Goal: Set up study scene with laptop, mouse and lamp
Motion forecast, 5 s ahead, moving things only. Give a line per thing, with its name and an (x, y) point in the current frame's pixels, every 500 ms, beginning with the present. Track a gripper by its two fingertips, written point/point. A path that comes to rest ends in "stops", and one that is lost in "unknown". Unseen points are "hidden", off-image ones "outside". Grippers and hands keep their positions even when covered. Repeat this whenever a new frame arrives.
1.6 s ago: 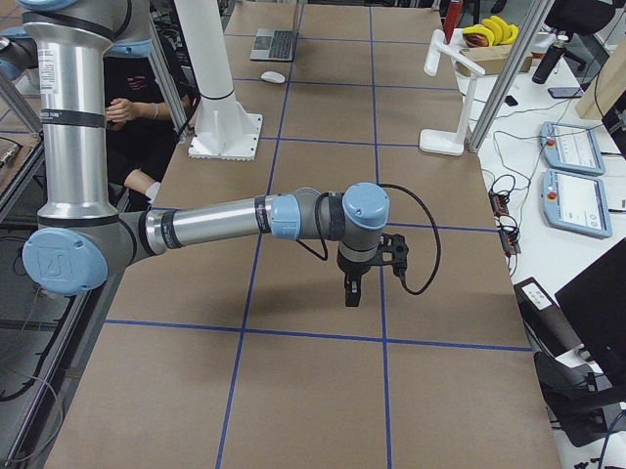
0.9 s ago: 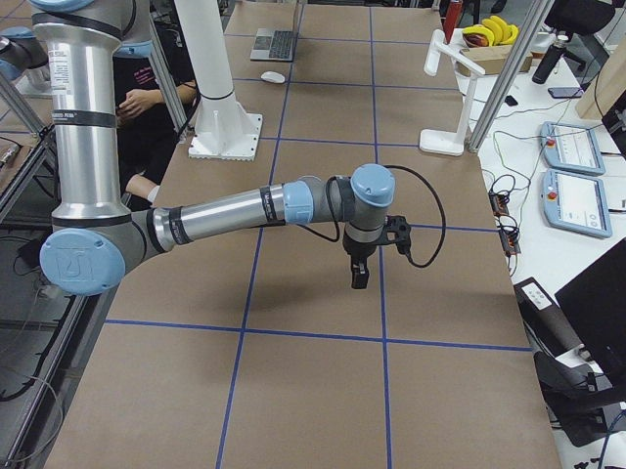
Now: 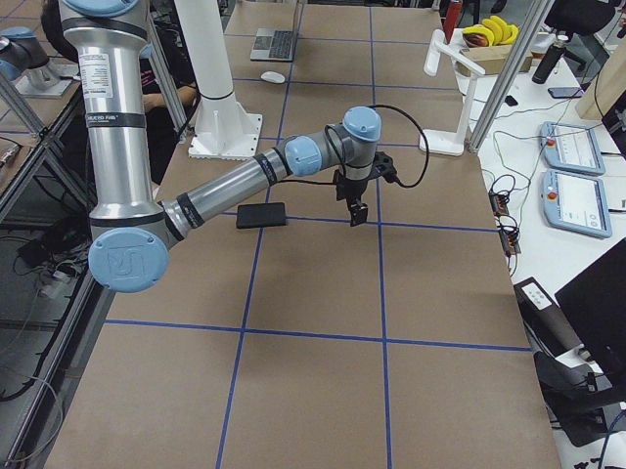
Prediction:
robot's left gripper: outside outside outside outside outside (308, 5)/(293, 2) stops

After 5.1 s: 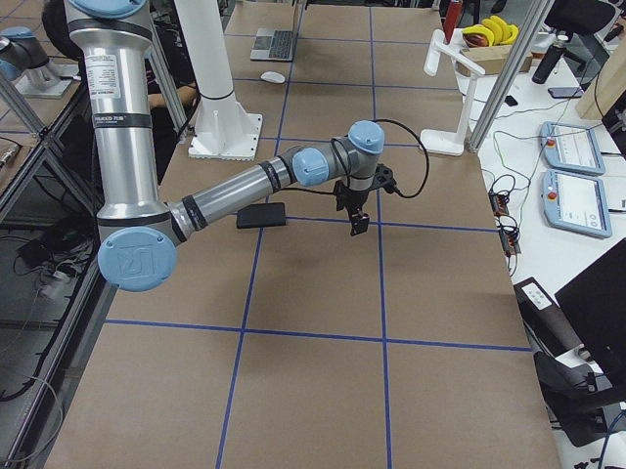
grey laptop: (277, 42) (277, 41) (278, 41) (279, 40) (284, 39) (296, 41) (321, 47) (345, 53) (358, 65) (367, 79) (377, 94)
robot's left gripper: (304, 7)/(291, 2) (304, 6)/(294, 3) (304, 4)/(295, 2) (301, 2)/(300, 2) outside outside outside outside (373, 23)/(372, 23) (384, 31)/(383, 31) (396, 44)/(395, 44)
robot's right gripper: (340, 211)/(353, 234) (342, 213)/(356, 236) (342, 213)/(357, 236) (342, 212)/(357, 235) (342, 212)/(356, 235) (347, 201)/(362, 223) (341, 196)/(356, 218) (328, 194)/(340, 218) (326, 191)/(336, 216) (324, 182)/(332, 208) (323, 178)/(330, 204)

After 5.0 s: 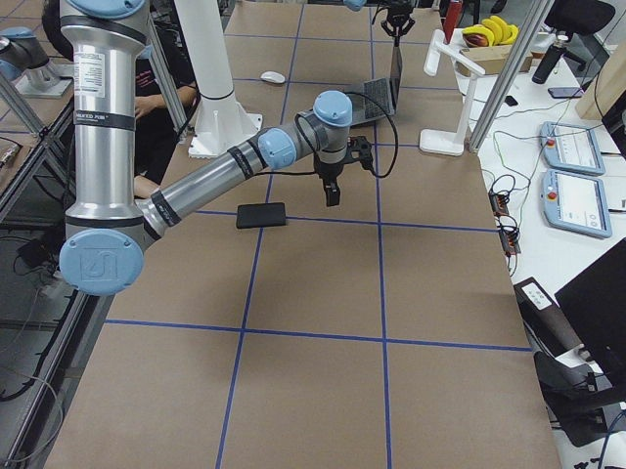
robot's left gripper: (396, 44)/(395, 44) (397, 48)/(396, 48) (395, 58)/(394, 58) (395, 61)/(394, 62) (401, 52)/(385, 55) (386, 36)/(367, 43) (360, 30)/(349, 38) (336, 33)/(330, 41) (321, 45)/(314, 53) stops
robot's right gripper: (323, 178)/(330, 204) (323, 179)/(330, 205) (323, 179)/(330, 205) (324, 180)/(331, 206) (323, 178)/(329, 204) (311, 171)/(313, 195) (297, 174)/(298, 197) (286, 181)/(289, 202) (281, 189)/(284, 211) (276, 198)/(278, 220) (272, 203)/(275, 223)

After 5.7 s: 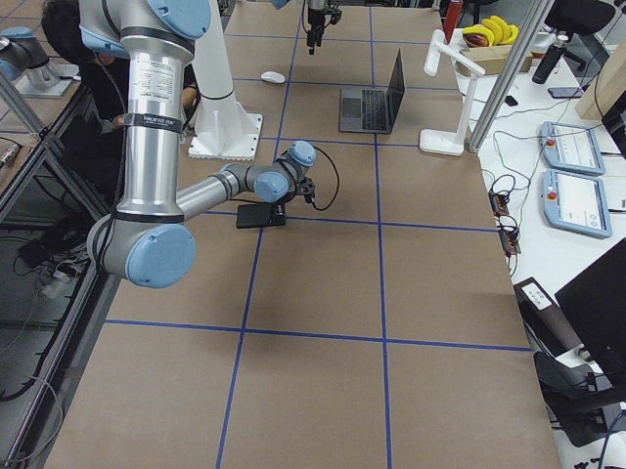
black mouse pad: (261, 215) (261, 215) (260, 215) (258, 213) (269, 206) (294, 195) (318, 184) (342, 162) (362, 137) (381, 113) (386, 107)
robot's left gripper: (318, 45)/(311, 53) (317, 46)/(311, 54) (317, 46)/(310, 54) (317, 46)/(310, 54) (317, 46)/(310, 54) (316, 44)/(309, 52) (308, 43)/(303, 52) (296, 54)/(292, 64) (289, 57)/(285, 67) stops
robot's right gripper: (267, 204)/(270, 223) (266, 206)/(269, 224) (265, 210)/(268, 225) (264, 214)/(265, 220) (267, 216)/(267, 217) (282, 205)/(282, 206) (317, 178)/(317, 178) (343, 148)/(344, 148) (372, 121)/(372, 121) (389, 94)/(389, 95) (391, 89)/(392, 89)

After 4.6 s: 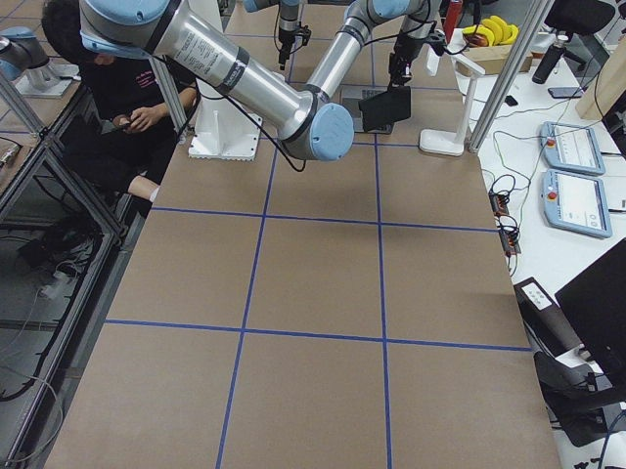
black mouse pad: (384, 108) (386, 107) (380, 137) (374, 169) stops
white computer mouse: (273, 77) (273, 77) (273, 77) (273, 77) (273, 77) (273, 77) (273, 77) (273, 77) (273, 77) (282, 78) (291, 78)
robot's left gripper: (287, 58)/(282, 69) (286, 59)/(282, 70) (287, 61)/(282, 71) (283, 64)/(277, 74) (280, 68)/(274, 77) (280, 72)/(274, 80) (279, 74)/(275, 81) (278, 74)/(274, 81) (277, 75)/(273, 81) (277, 74)/(273, 79) (285, 73)/(282, 78)
robot's right gripper: (390, 92)/(390, 92) (391, 88)/(392, 90) (389, 84)/(394, 94) (385, 85)/(395, 101) (382, 87)/(392, 103) (380, 87)/(391, 103) (378, 86)/(389, 101) (377, 87)/(388, 102) stops

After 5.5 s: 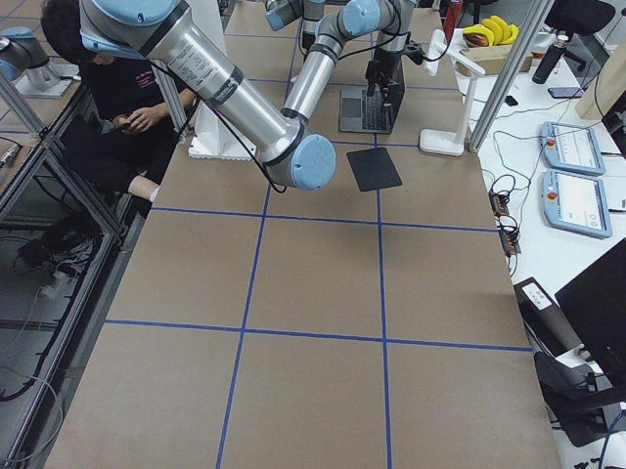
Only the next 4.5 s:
white computer mouse: (302, 79) (329, 91) (343, 109) (354, 127) (365, 142) (370, 145) (373, 153) stops
robot's left gripper: (309, 77)/(306, 81) (329, 88)/(328, 93) (348, 108)/(348, 114) (363, 125)/(363, 132) (372, 138)/(372, 146) (377, 140)/(377, 148) (377, 141)/(377, 149) (375, 134)/(374, 146) (360, 100)/(356, 112) (367, 59)/(362, 70)
robot's right gripper: (370, 97)/(383, 112) (376, 111)/(388, 127) (380, 127)/(392, 145) (381, 137)/(392, 156) (381, 144)/(391, 163) (381, 146)/(391, 165) (382, 146)/(392, 165) (385, 144)/(396, 162) (390, 146)/(401, 165) (393, 162)/(401, 183)

